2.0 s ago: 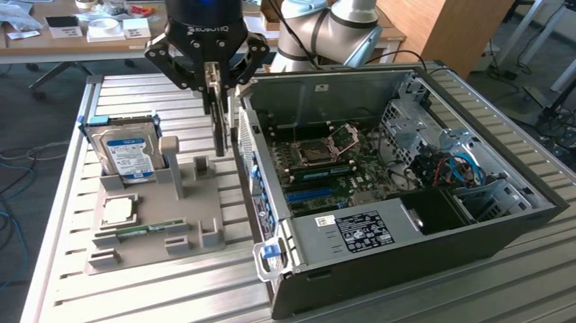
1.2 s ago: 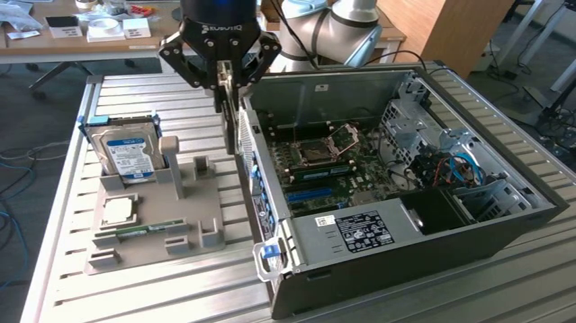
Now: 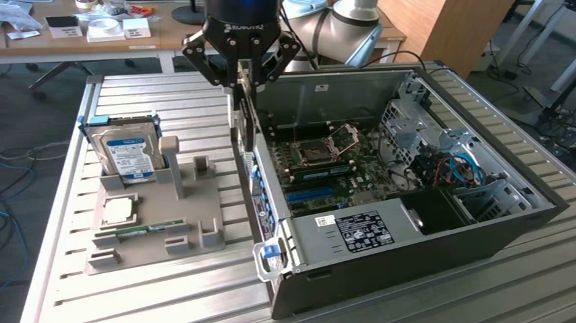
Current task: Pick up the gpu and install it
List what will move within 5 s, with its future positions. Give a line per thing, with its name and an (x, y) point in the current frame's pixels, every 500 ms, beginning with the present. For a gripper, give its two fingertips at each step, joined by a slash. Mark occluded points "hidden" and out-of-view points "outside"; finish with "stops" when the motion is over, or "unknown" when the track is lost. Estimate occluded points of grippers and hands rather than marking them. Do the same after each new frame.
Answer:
graphics card: (247, 111) (255, 110) (263, 109) (272, 108) (280, 107) (288, 106) (295, 105) (303, 104) (309, 104) (316, 102) (323, 102)
gripper: (250, 108)/(237, 109) (257, 107)/(244, 108) (265, 106)/(253, 107) (274, 105)/(262, 106) (280, 105)/(269, 106) (288, 104)/(276, 105) (296, 103)/(285, 104) (303, 102)/(292, 103) (309, 102)/(298, 103) (316, 101)/(305, 102) (323, 100)/(312, 101)

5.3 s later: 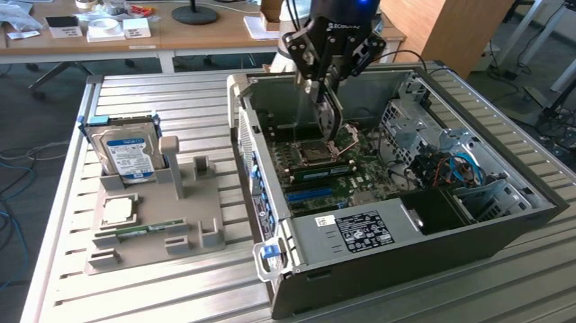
graphics card: (327, 101) (334, 100) (342, 99) (347, 99) (347, 99) (350, 98) (355, 97) (363, 97) (370, 96) (378, 95) (381, 95)
gripper: (327, 100)/(316, 101) (335, 99)/(325, 100) (342, 98)/(332, 99) (348, 98)/(337, 99) (348, 98)/(337, 99) (349, 97)/(339, 98) (354, 97)/(344, 98) (361, 96)/(351, 97) (370, 95)/(360, 96) (381, 94)/(371, 95) (388, 93)/(379, 94)

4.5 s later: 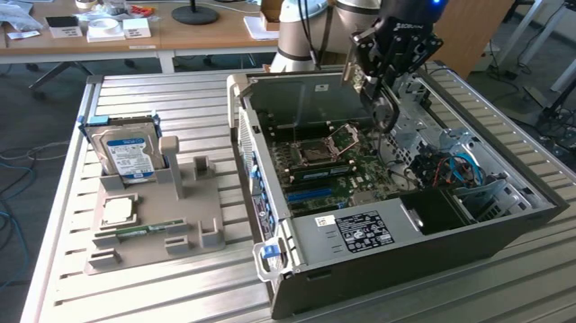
graphics card: (378, 95) (381, 95) (384, 94) (387, 93) (391, 93) (395, 92) (399, 92) stops
gripper: (381, 94)/(371, 95) (388, 93)/(379, 94) (391, 93)/(381, 94) (391, 93)/(381, 94) (391, 93)/(381, 94) (394, 93)/(384, 94) (402, 92)/(392, 93) (408, 91)/(399, 92) stops

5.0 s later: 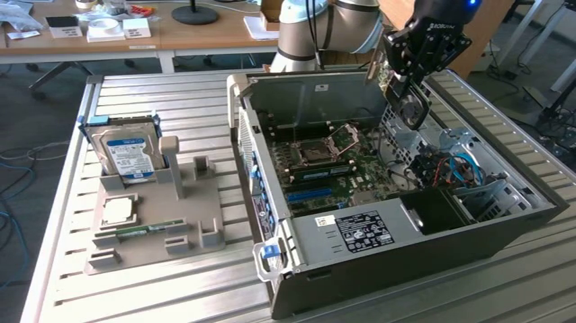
graphics card: (403, 92) (403, 92) (402, 91) (400, 91) (398, 91) (396, 91) (393, 91) (391, 91) (389, 91) stops

